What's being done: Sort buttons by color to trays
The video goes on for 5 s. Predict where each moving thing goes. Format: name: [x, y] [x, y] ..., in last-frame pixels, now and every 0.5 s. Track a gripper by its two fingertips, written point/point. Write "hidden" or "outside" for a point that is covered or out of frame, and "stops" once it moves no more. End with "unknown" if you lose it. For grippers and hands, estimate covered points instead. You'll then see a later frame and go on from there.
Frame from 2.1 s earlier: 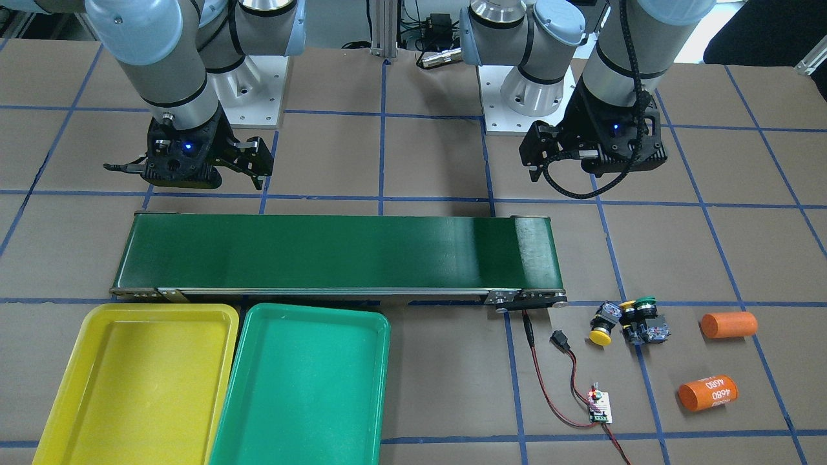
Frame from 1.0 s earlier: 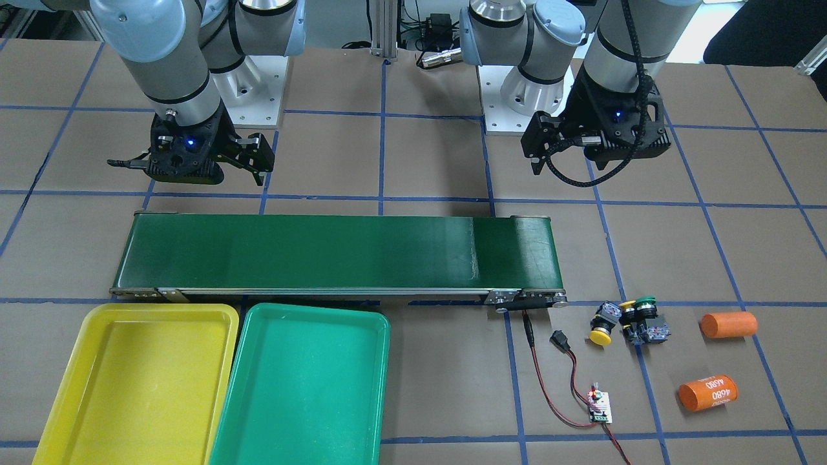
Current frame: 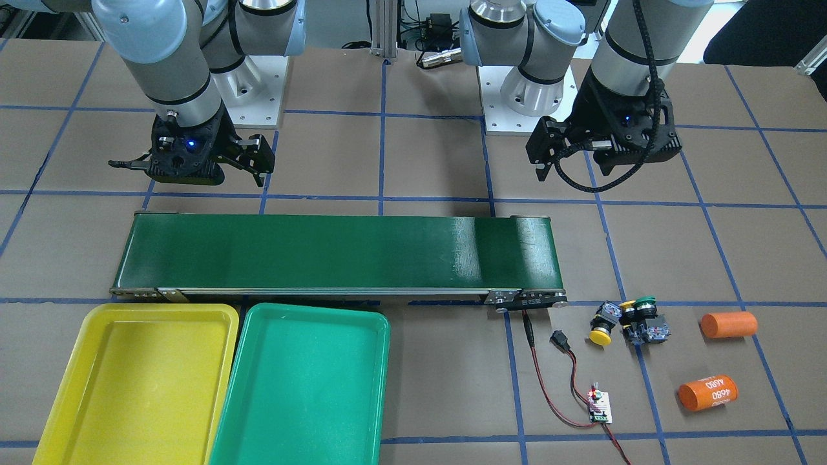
robot's left gripper: [599, 172]/[542, 177] [600, 176]/[542, 181] [625, 184]/[569, 188] [704, 208]/[649, 210] [759, 244]/[708, 247] [766, 292]/[715, 286] [763, 314]/[715, 308] [760, 320]/[714, 316] [756, 321]/[711, 317] stops

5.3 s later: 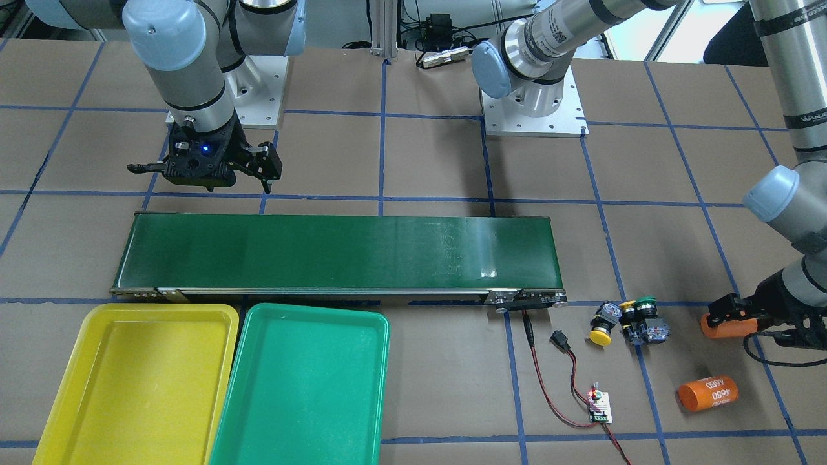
plain orange cylinder: [729, 324] [710, 313] [691, 302] [633, 284] [569, 265] [540, 254] [531, 251] [528, 249] [516, 249] [503, 248] [490, 247]
robot's left gripper: [753, 327]/[710, 323] [752, 329]/[711, 325] [746, 316]/[699, 309] [649, 288]/[601, 278] [576, 262]/[532, 252] [560, 257]/[517, 246] [553, 255]/[511, 244] [547, 247]/[503, 236] [583, 236]/[533, 226] [672, 241]/[620, 237] [703, 260]/[652, 257]
robot's right gripper: [267, 189]/[215, 188] [270, 192]/[219, 190] [270, 192]/[219, 190] [269, 191]/[219, 190] [269, 191]/[219, 190] [269, 191]/[218, 190] [269, 192]/[218, 190] [270, 191]/[219, 190] [270, 192]/[219, 190] [259, 183]/[203, 181] [251, 181]/[192, 179]

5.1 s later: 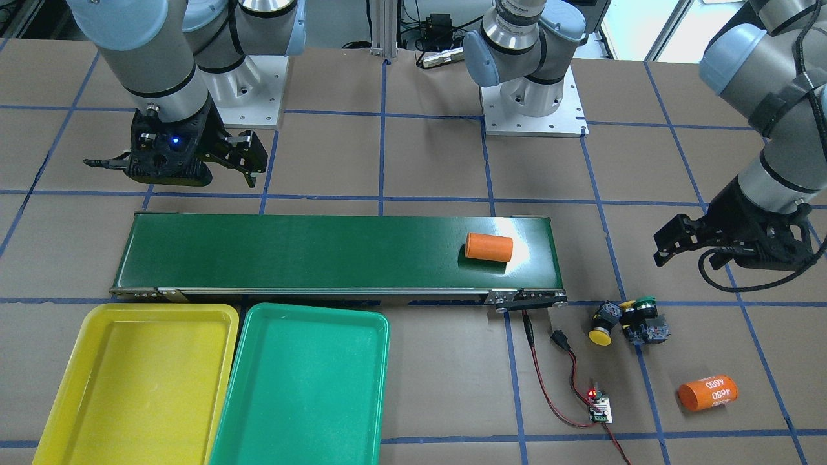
plain orange cylinder: [488, 247] [478, 247] [467, 247] [456, 247] [445, 247] [436, 247] [426, 247] [415, 247] [403, 247] [391, 247] [379, 247]
orange cylinder marked 4680: [708, 393] [708, 393] [708, 393] [708, 393] [708, 393] [708, 393] [708, 393] [708, 393] [708, 393] [708, 385] [682, 359]
robot's left gripper: [706, 264]/[656, 261] [753, 303]/[698, 300] [786, 343]/[733, 343] [766, 373]/[721, 380] [758, 387]/[713, 397] [747, 390]/[702, 399] [741, 391]/[698, 400] [736, 392]/[693, 400] [731, 393]/[690, 401] [736, 395]/[695, 402] [711, 358]/[661, 359]
robot's right gripper: [251, 181]/[192, 179] [252, 183]/[194, 181] [254, 183]/[197, 181] [258, 189]/[202, 187] [259, 190]/[203, 188] [259, 190]/[204, 188] [263, 193]/[210, 191] stops

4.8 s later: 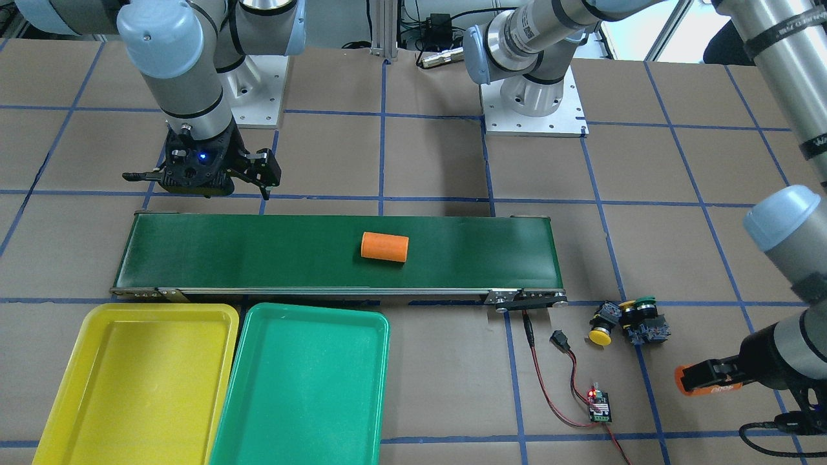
plain orange cylinder: [384, 247] [373, 247] [363, 247] [353, 247] [342, 247] [332, 247] [322, 247] [311, 247] [299, 247] [289, 246] [278, 245]
orange cylinder marked 4680: [708, 377] [646, 333] [584, 288] [549, 262] [537, 253] [528, 249] [520, 248] [511, 248] [500, 248] [490, 248] [480, 248]
robot's left gripper: [731, 378]/[684, 383] [656, 332]/[605, 328] [594, 279]/[549, 273] [564, 270]/[522, 263] [555, 260]/[513, 254] [551, 254]/[508, 247] [555, 249]/[508, 243] [613, 240]/[561, 238] [702, 278]/[650, 280] [716, 326]/[667, 325] [695, 336]/[649, 333]

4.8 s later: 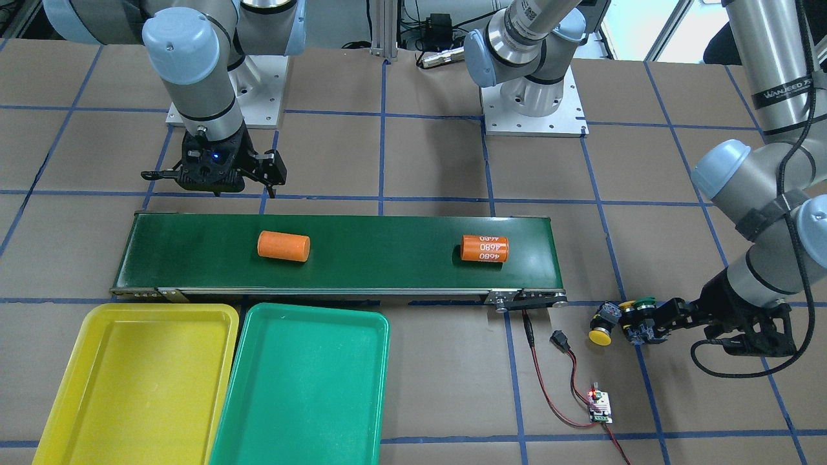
plain orange cylinder: [283, 245] [272, 245] [261, 245] [251, 245] [240, 245] [228, 245] [218, 245] [207, 245] [196, 245] [184, 245] [173, 244]
orange cylinder marked 4680: [485, 248] [474, 248] [464, 248] [454, 248] [443, 248] [432, 248] [422, 248] [412, 248] [401, 248] [389, 248] [379, 248]
green push button: [641, 320] [641, 320] [641, 320] [641, 320] [602, 291] [564, 261] [546, 252] [535, 249] [523, 246] [512, 245] [502, 245]
robot's left gripper: [704, 335]/[656, 333] [686, 335]/[641, 331] [677, 336]/[636, 332] [662, 335]/[642, 332] [642, 312]/[621, 309] [576, 276]/[556, 273] [554, 260]/[534, 256] [565, 260]/[524, 253] [600, 258]/[551, 251] [652, 286]/[601, 275] [647, 319]/[599, 300]

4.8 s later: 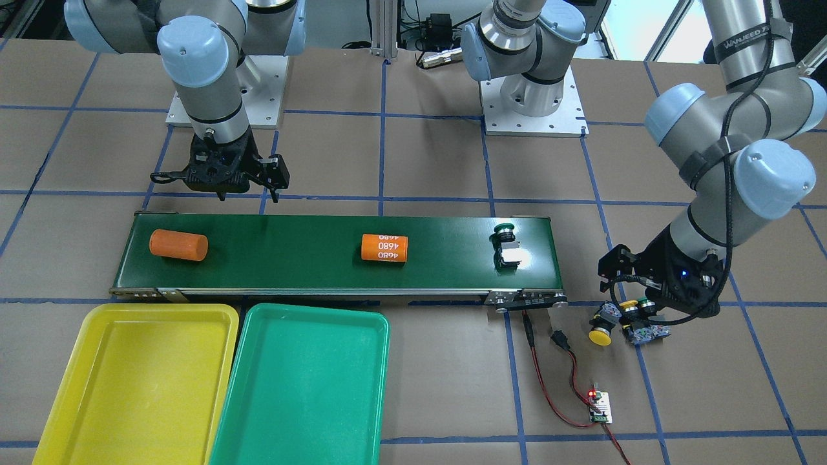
plain orange cylinder: [178, 244] [165, 244] [153, 244] [142, 244] [130, 243] [113, 242] [83, 240] stops
orange cylinder marked 4680: [384, 248] [372, 248] [360, 248] [349, 248] [339, 248] [328, 248] [317, 247] [307, 247] [296, 247] [286, 247] [275, 247]
green push button: [507, 245] [496, 245] [485, 245] [475, 245] [464, 245] [454, 245] [443, 245] [433, 245] [423, 245] [413, 245] [403, 245]
yellow push button: [603, 324] [603, 324] [603, 324] [603, 324] [603, 324] [607, 323] [619, 318] [597, 299] [574, 283] [553, 271] [531, 259]
robot's left gripper: [651, 307]/[602, 290] [640, 328]/[594, 309] [632, 332]/[587, 313] [624, 331]/[588, 315] [619, 332]/[584, 316] [611, 330]/[592, 322] [624, 325]/[603, 318] [618, 308]/[597, 305] [569, 277]/[549, 277] [553, 256]/[534, 256] [565, 251]/[523, 251]
robot's right gripper: [274, 199]/[226, 197] [274, 199]/[226, 197] [275, 199]/[227, 197] [275, 199]/[227, 198] [275, 199]/[227, 198] [275, 199]/[227, 198] [275, 199]/[227, 197] [275, 199]/[227, 197] [274, 199]/[226, 198] [266, 198]/[213, 196] [250, 153]/[191, 151]

